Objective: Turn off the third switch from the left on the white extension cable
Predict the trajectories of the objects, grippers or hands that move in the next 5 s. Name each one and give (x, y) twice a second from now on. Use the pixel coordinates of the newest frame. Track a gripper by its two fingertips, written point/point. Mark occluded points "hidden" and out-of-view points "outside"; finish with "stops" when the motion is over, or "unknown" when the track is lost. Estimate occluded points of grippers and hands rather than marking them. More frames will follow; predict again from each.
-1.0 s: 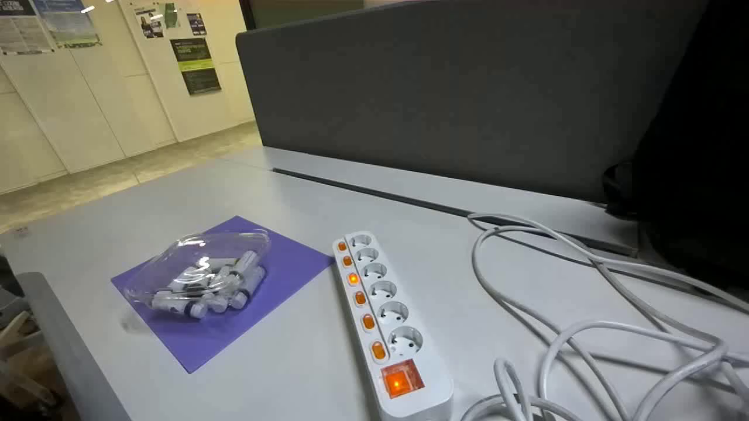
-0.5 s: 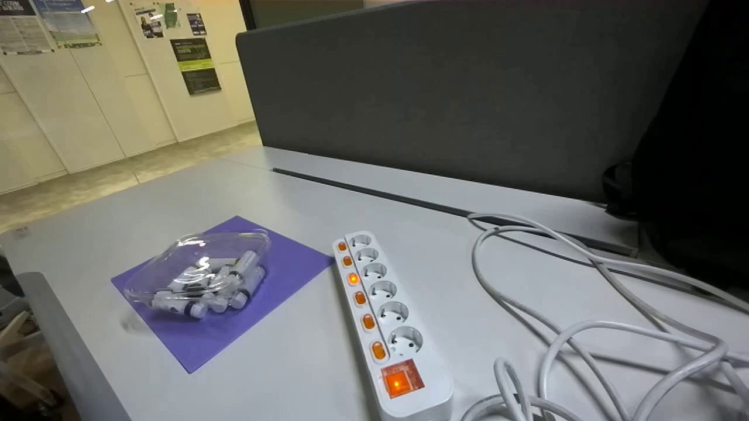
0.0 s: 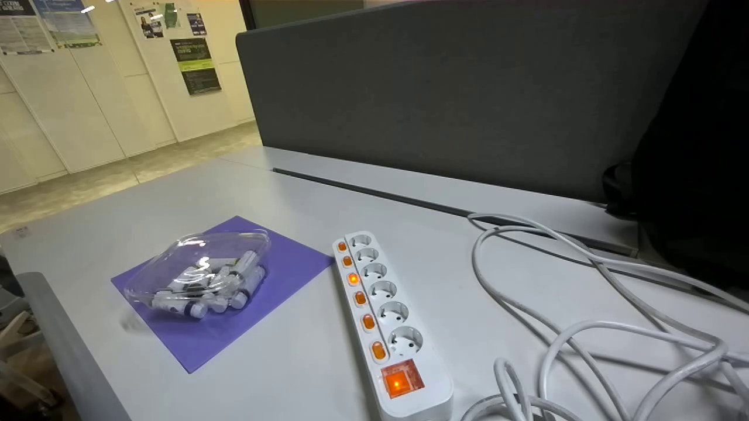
black robot gripper: outside outside (197, 2)/(250, 0) (249, 48)/(273, 45) (277, 77)/(285, 75) (308, 135)/(312, 133) (339, 196)/(343, 195) (347, 244)/(351, 243) (345, 270)/(349, 270) (347, 275)/(352, 275) (349, 277)/(354, 277)

